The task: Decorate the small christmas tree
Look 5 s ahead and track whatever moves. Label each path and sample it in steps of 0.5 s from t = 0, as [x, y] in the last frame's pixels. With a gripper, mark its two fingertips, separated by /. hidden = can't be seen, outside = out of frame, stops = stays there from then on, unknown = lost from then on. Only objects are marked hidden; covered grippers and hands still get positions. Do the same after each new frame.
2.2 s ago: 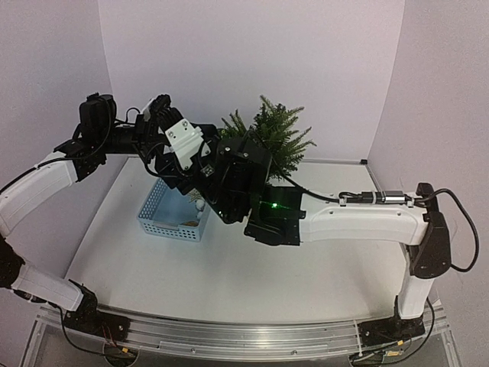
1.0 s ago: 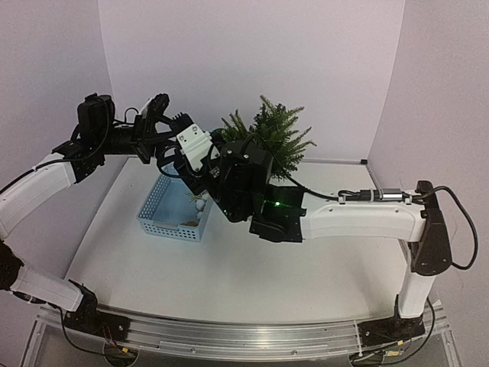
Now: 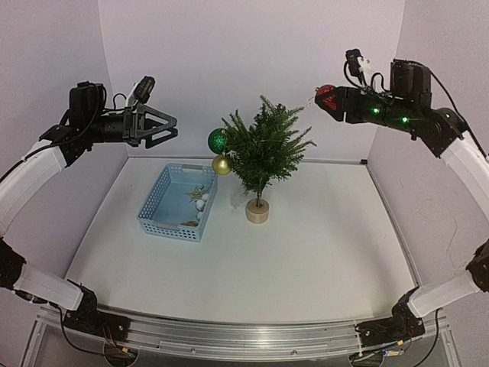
red ball ornament: [327, 97] [327, 109] [325, 116] [322, 122] [325, 123] [323, 127] [322, 130] [323, 131] [322, 140] [319, 143] [317, 142]
robot's left gripper: [178, 132]/[175, 122] [178, 139]/[177, 130] stops
robot's right gripper: [318, 99]/[332, 99] [322, 106]/[330, 113] [314, 119]/[320, 127] [315, 119]/[322, 127] [320, 122]/[326, 130] [316, 125]/[322, 134] [317, 126]/[323, 134] [318, 129]/[324, 138] [316, 137]/[322, 146] [313, 141]/[318, 150] [311, 137]/[317, 148]

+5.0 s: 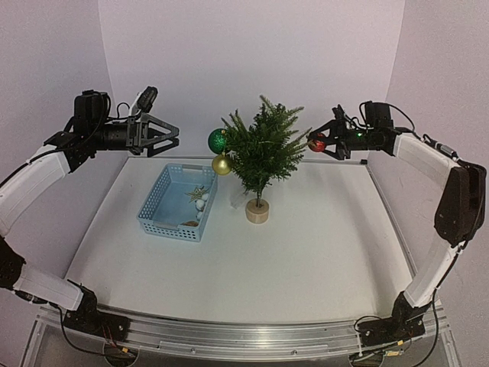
red ball ornament: [317, 142] [318, 144] [308, 154] stops
white cotton sprig: [201, 206] [201, 206] [201, 206] [201, 206] [201, 206] [201, 206] [201, 206] [199, 204] [187, 189] [189, 142] [219, 105]
robot's left gripper: [179, 141]/[178, 132] [179, 142]/[179, 133] [179, 142]/[179, 133] [177, 138]/[181, 136] [174, 157]/[184, 162] [186, 206]/[197, 210] [192, 203]/[202, 204] [200, 204]/[200, 204] [189, 171]/[189, 171] [185, 123]/[185, 123] [210, 77]/[210, 77]
robot's right gripper: [311, 136]/[317, 148] [310, 136]/[317, 149] [307, 135]/[315, 149] [310, 126]/[320, 141] [319, 97]/[331, 110] [324, 94]/[336, 106] [327, 100]/[340, 111] [328, 104]/[340, 115] [330, 101]/[343, 113] [336, 94]/[348, 107] [340, 88]/[351, 102]

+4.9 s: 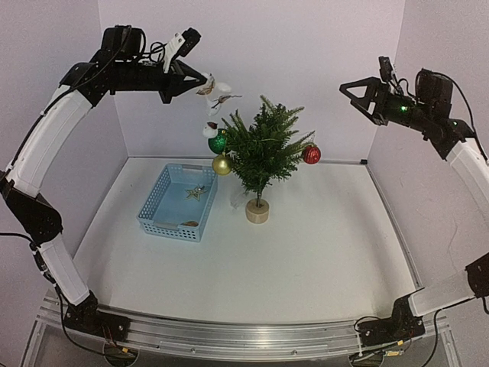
white cotton sprig: [215, 103] [244, 114] [243, 130] [250, 135] [255, 141] [258, 144] stops
robot's left gripper: [205, 81]/[205, 81] [235, 91]/[235, 91] [243, 107]/[243, 107] [255, 117]/[255, 117] [258, 127]/[258, 127] [254, 126]/[260, 133] [247, 117]/[259, 132] [243, 110]/[257, 127] [207, 95]/[222, 108] [168, 172]/[180, 184] [184, 213]/[192, 223]
robot's right gripper: [340, 88]/[351, 102] [348, 88]/[358, 101] [351, 88]/[361, 101] [351, 88]/[360, 101] [350, 89]/[360, 102] [349, 91]/[359, 105] [348, 93]/[357, 106] [345, 93]/[355, 106] [335, 96]/[345, 109] [320, 109]/[332, 122] [317, 115]/[329, 128]

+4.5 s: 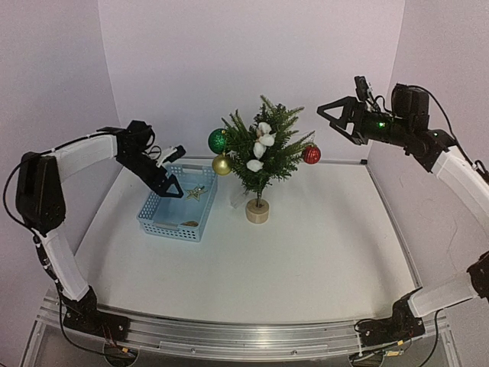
brown twine ball ornament: [189, 226] [189, 226] [188, 225] [186, 210] [181, 149] [175, 130] [178, 133] [179, 134] [188, 133] [260, 108] [302, 134]
robot's left gripper: [169, 184]/[182, 195] [185, 216]/[193, 225] [185, 220]/[192, 228] [186, 202]/[192, 209] [181, 144]/[188, 147] [173, 119]/[174, 119] [180, 132]/[177, 127] [181, 130]/[178, 125] [182, 131]/[176, 123] [180, 116]/[176, 115] [182, 132]/[179, 132]
robot's right gripper: [319, 110]/[331, 124] [317, 116]/[329, 129] [316, 121]/[329, 134] [316, 121]/[329, 133] [301, 91]/[314, 99] [194, 141]/[215, 109] [171, 147]/[187, 112] [170, 142]/[181, 119] [176, 139]/[186, 124] [251, 110]/[264, 104] [292, 136]/[304, 135]

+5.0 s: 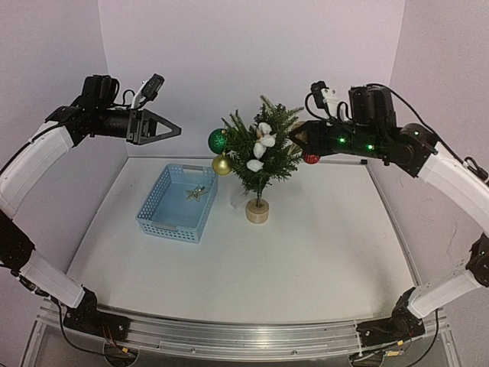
brown twine ball ornament: [303, 134] [299, 131] [297, 131] [299, 135] [303, 136] [303, 143] [303, 151] [304, 156] [305, 159] stops
robot's right gripper: [293, 135]/[305, 134] [289, 124]/[300, 124] [287, 131]/[298, 131] [293, 137]/[304, 137] [295, 135]/[306, 135] [294, 143]/[305, 143] [296, 145]/[307, 146] [293, 156]/[303, 157] [294, 166]/[304, 166] [297, 167]/[307, 167] [306, 150]/[316, 151]

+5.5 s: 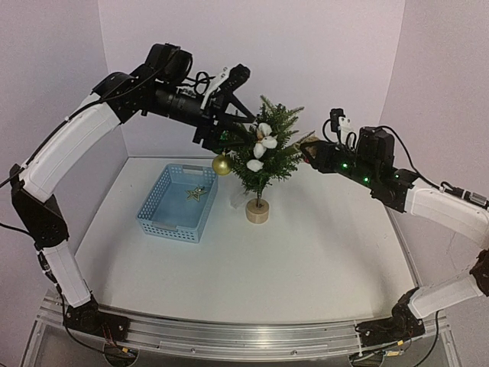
brown twine ball ornament: [312, 147] [312, 141] [313, 141] [313, 141] [312, 141] [311, 141] [310, 141] [311, 146] [310, 150] [298, 168] [292, 173]
robot's left gripper: [253, 121]/[252, 141] [291, 138]/[290, 155] [295, 140]/[297, 153] [293, 132]/[295, 142] [295, 143]/[295, 143] [292, 138]/[292, 138] [285, 142]/[285, 142] [285, 147]/[285, 147] [282, 152]/[282, 152] stops
robot's right gripper: [303, 146]/[313, 147] [303, 140]/[313, 141] [305, 139]/[314, 140] [305, 140]/[313, 140] [305, 140]/[314, 139] [302, 137]/[311, 136] [299, 140]/[308, 138] [300, 145]/[308, 144] [298, 150]/[306, 148] [294, 154]/[309, 149] [303, 149]/[309, 148]

